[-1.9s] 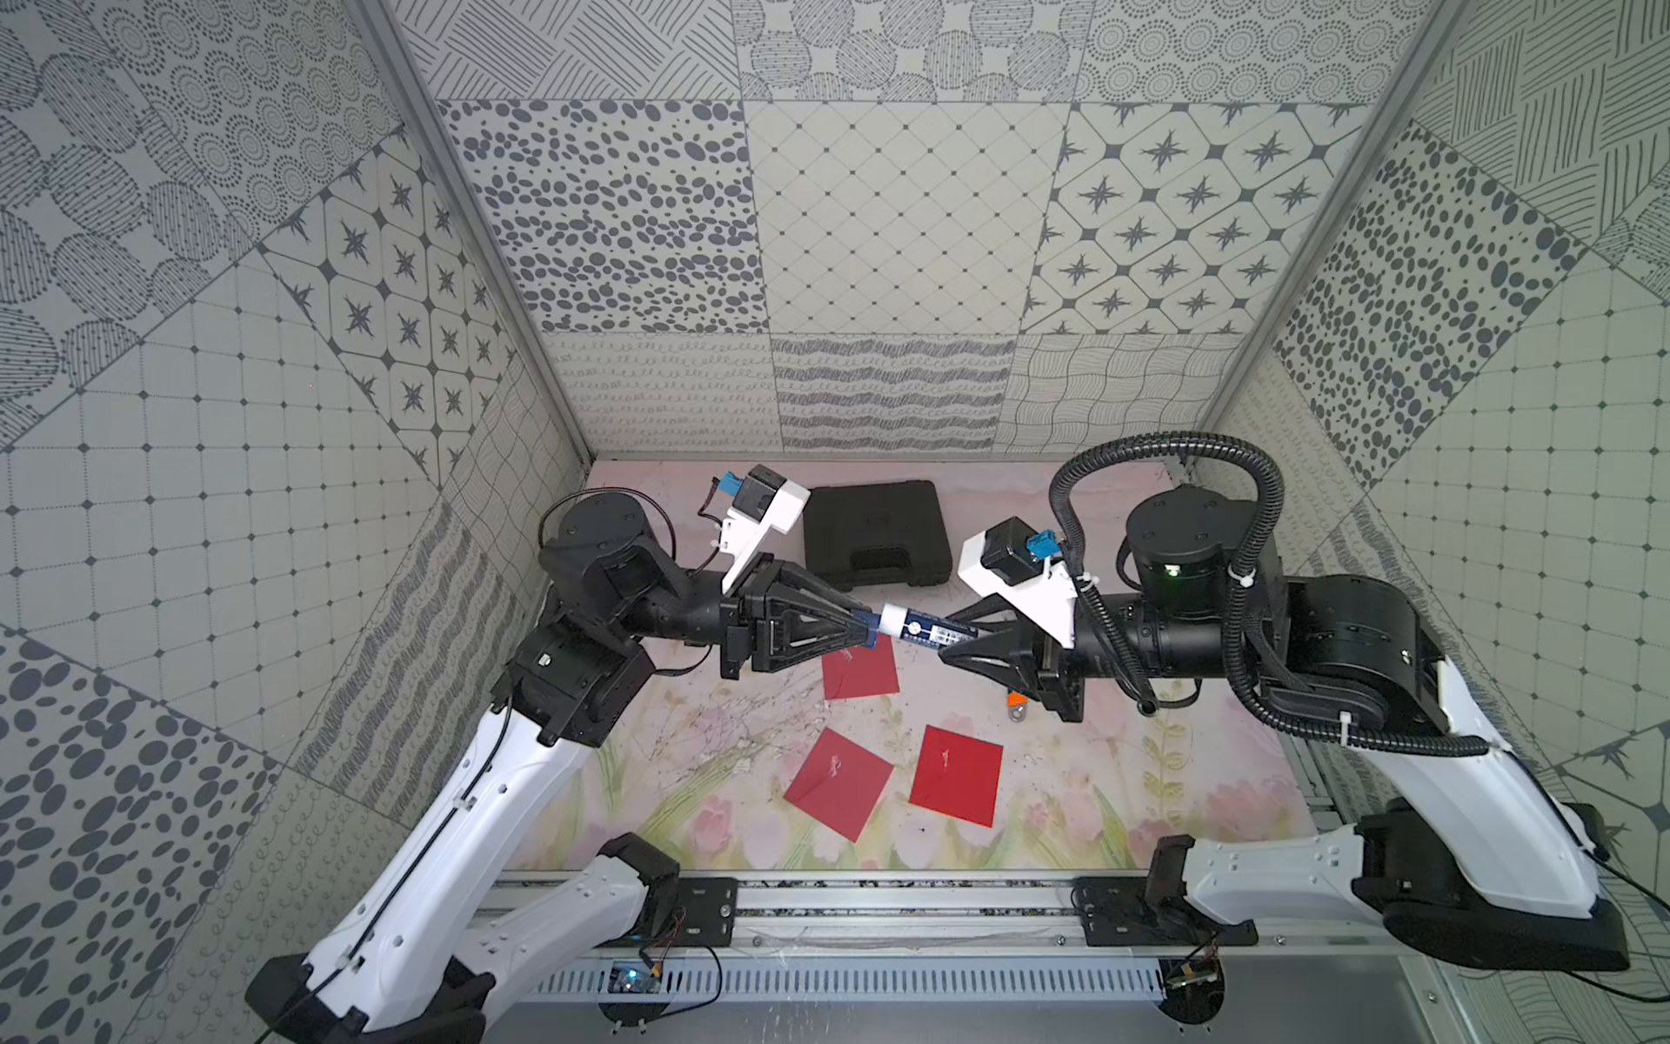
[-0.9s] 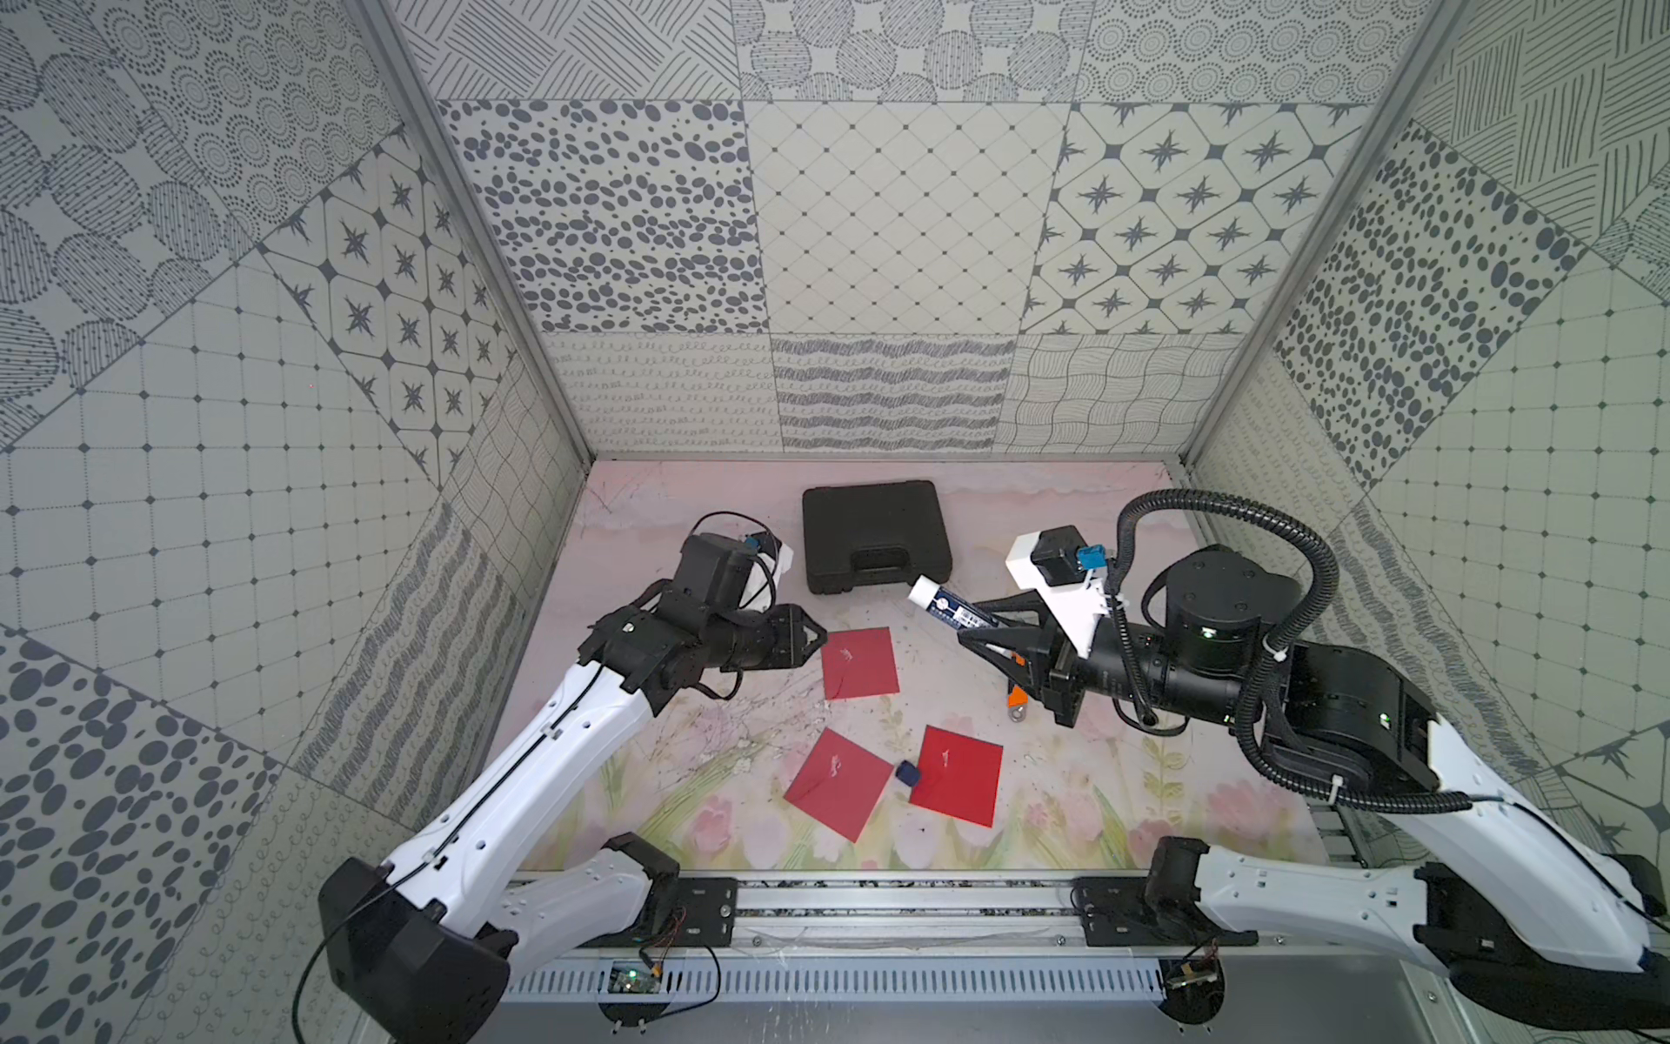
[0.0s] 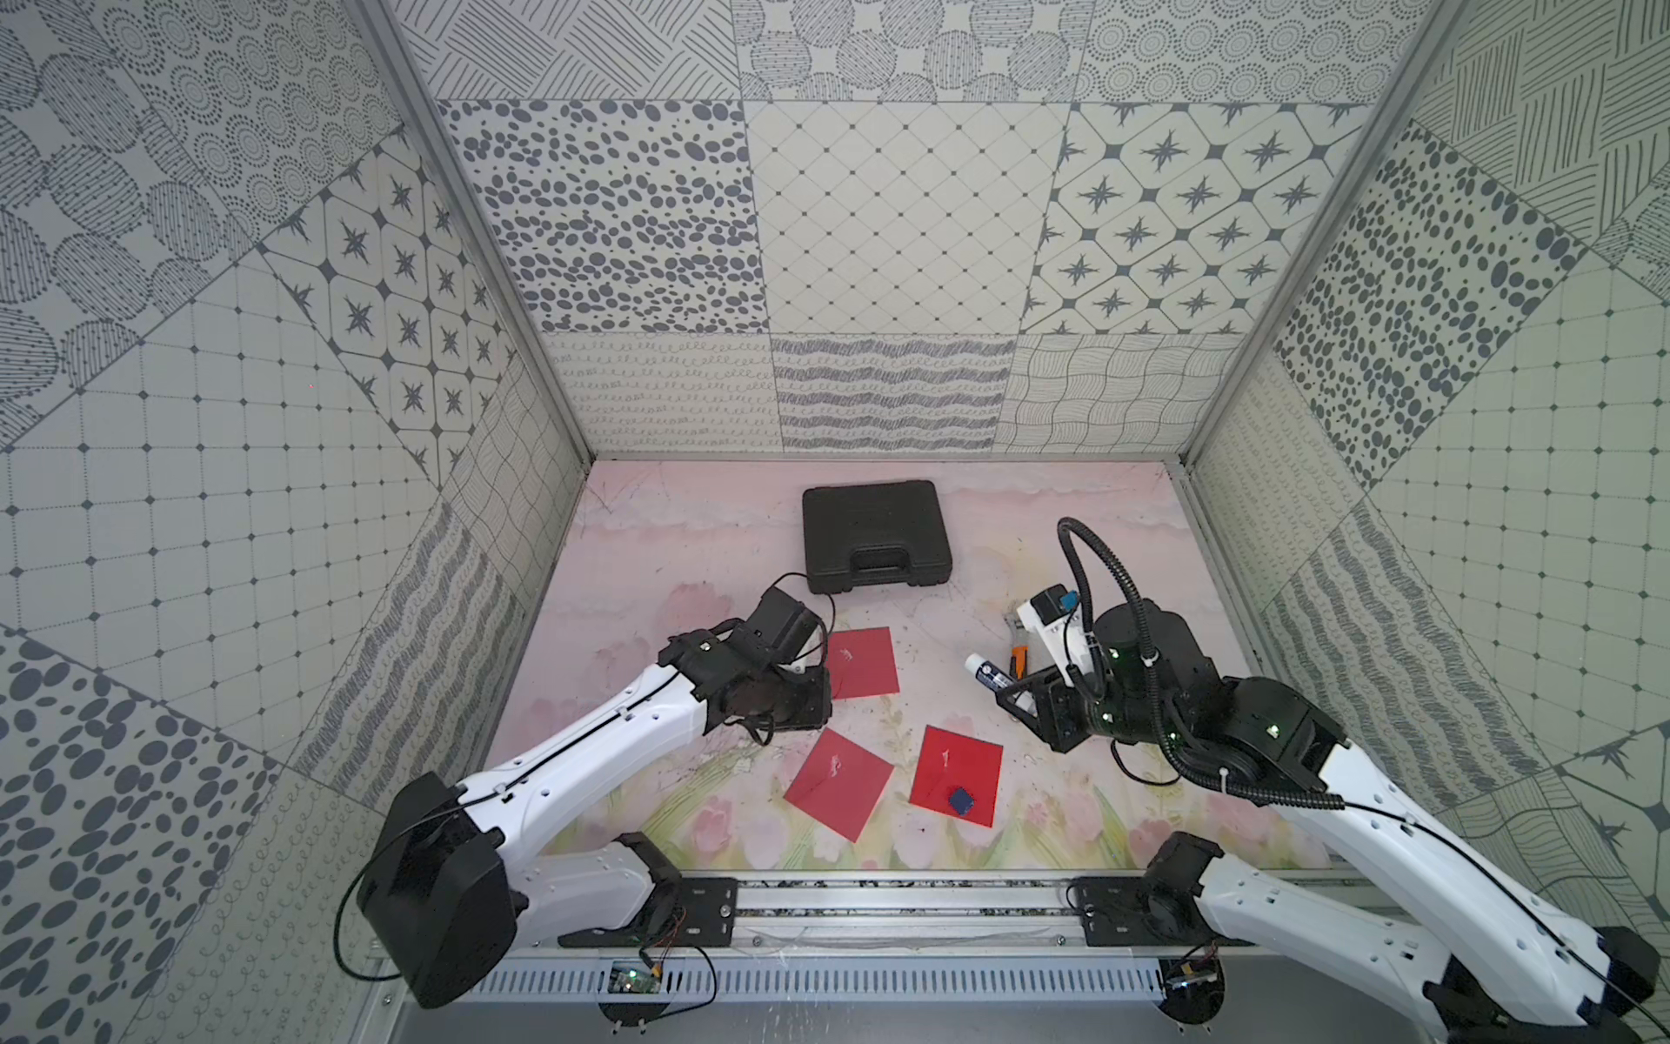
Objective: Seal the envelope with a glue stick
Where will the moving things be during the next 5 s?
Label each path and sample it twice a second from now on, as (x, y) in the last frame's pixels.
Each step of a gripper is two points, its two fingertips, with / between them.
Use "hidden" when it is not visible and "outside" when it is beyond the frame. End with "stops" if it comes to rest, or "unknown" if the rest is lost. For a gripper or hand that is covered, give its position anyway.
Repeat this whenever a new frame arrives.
glue stick: (994, 679) (1018, 820) (1000, 823) (989, 817) (978, 812) (973, 816) (975, 822) (985, 817) (991, 806) (994, 789) (992, 783)
robot's left gripper: (815, 712)/(830, 711) (949, 745)/(960, 747) (966, 768)/(968, 768) (947, 771)/(948, 772) (935, 787)/(936, 787) (936, 790)/(936, 790) (946, 792)/(946, 792) (952, 795)/(953, 795) (958, 796)/(959, 796) stops
robot's right gripper: (998, 696)/(1011, 690) (1019, 835)/(1033, 832) (992, 829)/(1006, 827) (987, 829)/(1001, 826) (978, 824)/(990, 822) (972, 830)/(984, 827) (977, 827)/(989, 825) (985, 816)/(997, 813) (992, 805)/(1005, 802) (995, 793)/(1007, 790) (987, 789)/(999, 785)

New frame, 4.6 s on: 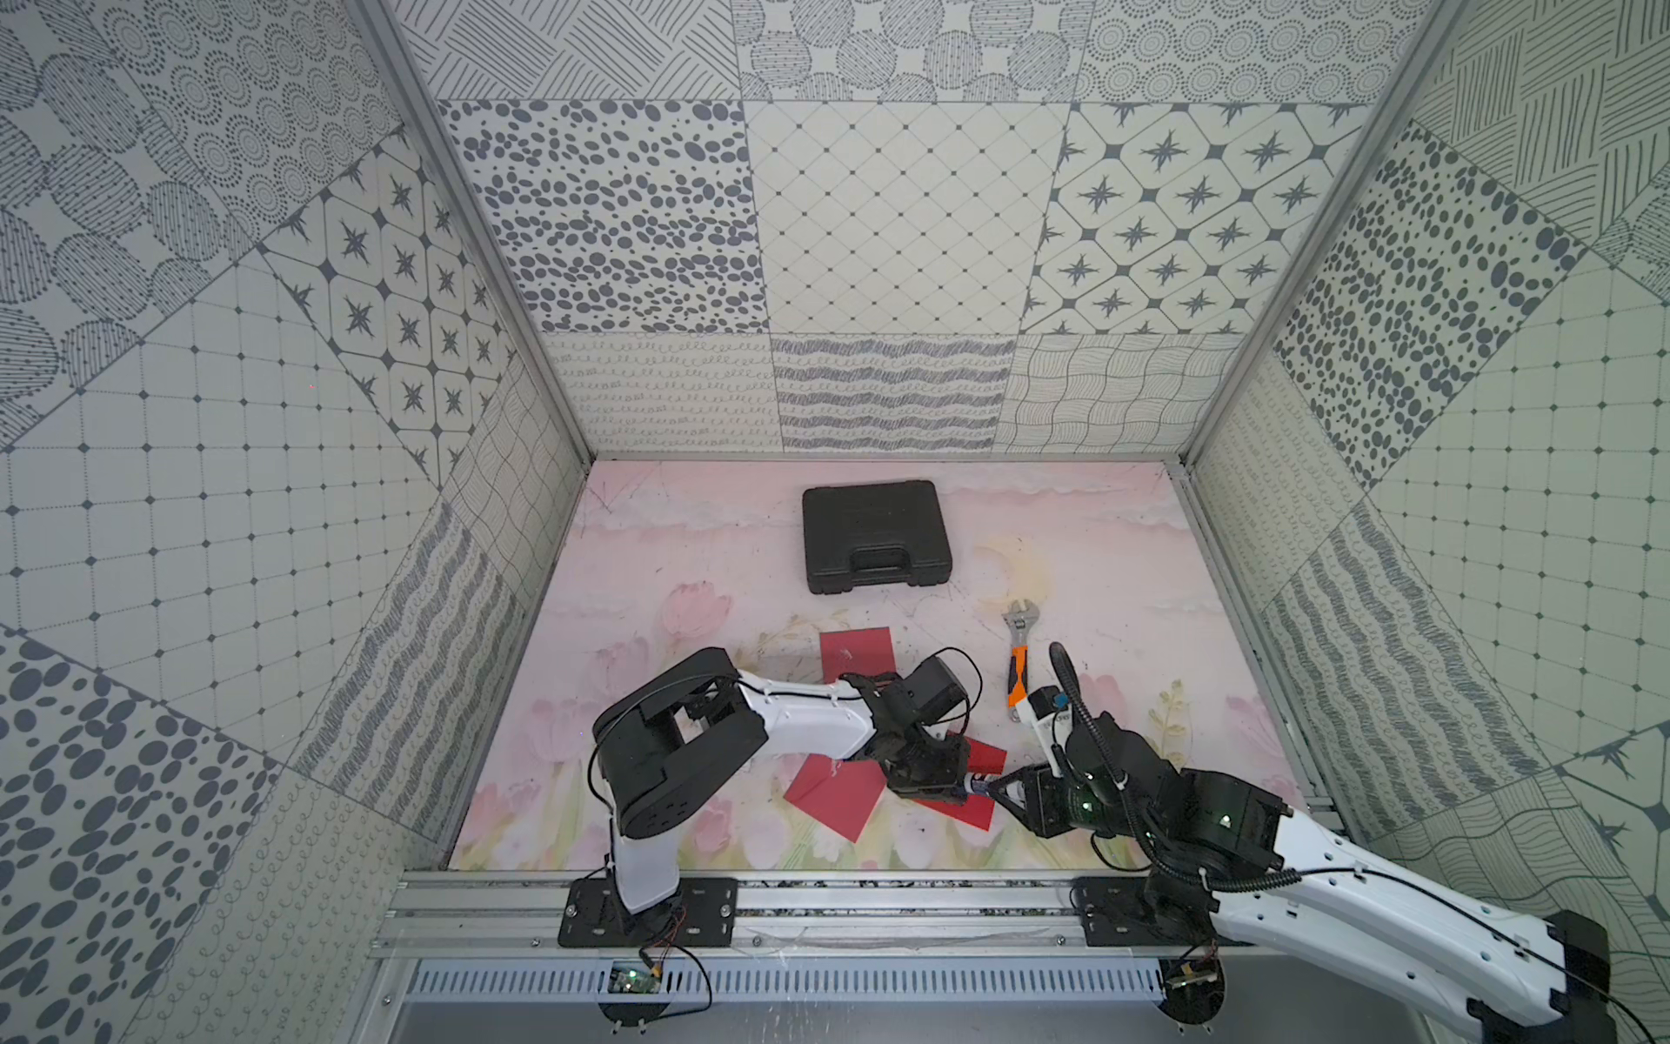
glue stick: (994, 786) (991, 782) (989, 780) (991, 766) (998, 717) (994, 701) (992, 692) (982, 684) (966, 671) (960, 665) (955, 660)
blue glue stick cap: (971, 783) (967, 781) (965, 780) (967, 766) (975, 716) (982, 709) (986, 705) (973, 690) (951, 662) (946, 648) (942, 637)
robot's left gripper: (965, 800)/(966, 800) (969, 801)/(969, 801) (964, 797)/(964, 797) (950, 783)/(967, 782) (908, 750)/(932, 748) (874, 745)/(897, 744) (862, 748)/(885, 747) (859, 749)/(882, 747) (848, 740)/(873, 738) (827, 727)/(863, 723) (713, 665)/(779, 657)
robot's right gripper: (990, 790)/(1003, 787) (986, 790)/(998, 787) (977, 782)/(990, 779) (980, 771)/(993, 767) (1006, 719)/(1020, 718) (991, 688)/(1005, 684) (987, 694)/(1001, 689) (982, 694)/(996, 689) (948, 656)/(961, 651) (950, 649)/(986, 638) (1056, 593)/(1114, 606)

